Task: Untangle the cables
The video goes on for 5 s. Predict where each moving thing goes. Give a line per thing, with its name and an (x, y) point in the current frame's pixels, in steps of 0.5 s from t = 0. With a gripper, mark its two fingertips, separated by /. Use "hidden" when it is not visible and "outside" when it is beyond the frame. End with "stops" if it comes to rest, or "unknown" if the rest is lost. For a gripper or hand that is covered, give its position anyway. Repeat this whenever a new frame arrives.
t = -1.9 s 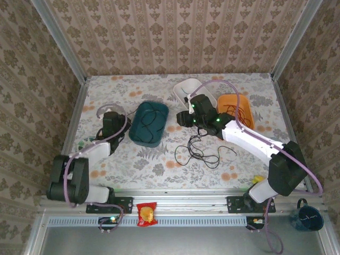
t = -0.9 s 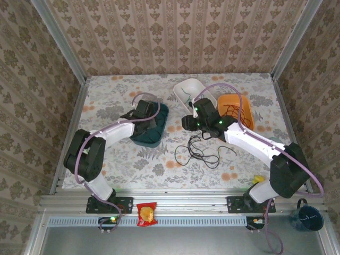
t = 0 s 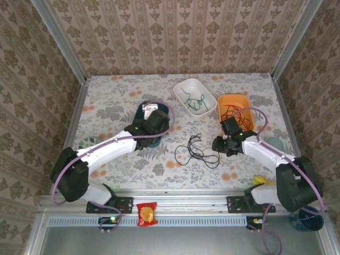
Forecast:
black cable: (207, 149) (207, 149) (199, 135) (197, 127) (194, 124) (187, 126) (176, 129) (165, 125) (154, 121) stops
robot's left gripper: (142, 121)/(162, 121) (157, 126)/(176, 128) (171, 123)/(189, 126) (183, 121)/(200, 130) (174, 116)/(192, 127) (185, 114)/(196, 123) (170, 113)/(171, 113) (136, 109)/(137, 109) (141, 114)/(142, 114) (136, 105)/(155, 108) (178, 134)/(192, 145)
robot's right gripper: (215, 147)/(223, 149) (216, 151)/(216, 151) (214, 111)/(214, 111) (205, 101)/(205, 101) (202, 104)/(202, 105) (195, 109)/(196, 109) (200, 107)/(206, 111) (203, 112)/(210, 117) (204, 112)/(211, 117) (205, 113)/(211, 117) (212, 123)/(219, 128)

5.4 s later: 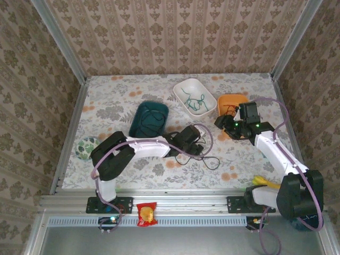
black cable: (197, 154) (197, 154) (197, 153) (197, 146) (194, 132) (192, 131) (176, 119) (155, 121) (150, 125) stops
robot's left gripper: (190, 139)/(199, 147) (194, 138)/(200, 142) (194, 141)/(198, 144) (197, 129)/(197, 129) (188, 109)/(188, 109) (189, 118)/(190, 118) (169, 102)/(169, 102) (141, 100)/(141, 100) (155, 121)/(155, 121) (128, 103)/(149, 102) (85, 141)/(105, 134)
robot's right gripper: (216, 124)/(223, 130) (217, 124)/(224, 130) (217, 124)/(224, 130) (217, 125)/(225, 131) (214, 124)/(221, 130) (194, 131)/(200, 133) (207, 120)/(215, 122) (206, 122)/(213, 124) (206, 122)/(214, 125) (215, 120)/(225, 123) (230, 121)/(250, 123)

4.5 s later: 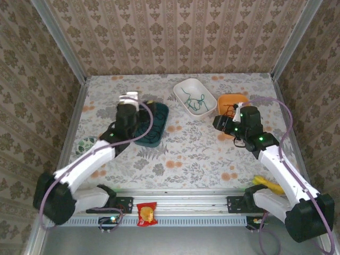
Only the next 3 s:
robot's left gripper: (129, 102)/(150, 102) (85, 141)/(105, 134) (88, 138)/(107, 132) (93, 127)/(112, 123) (97, 121)/(116, 119) stops
robot's right gripper: (215, 120)/(224, 123) (230, 121)/(250, 123) (233, 118)/(252, 120) (230, 119)/(248, 119) stops

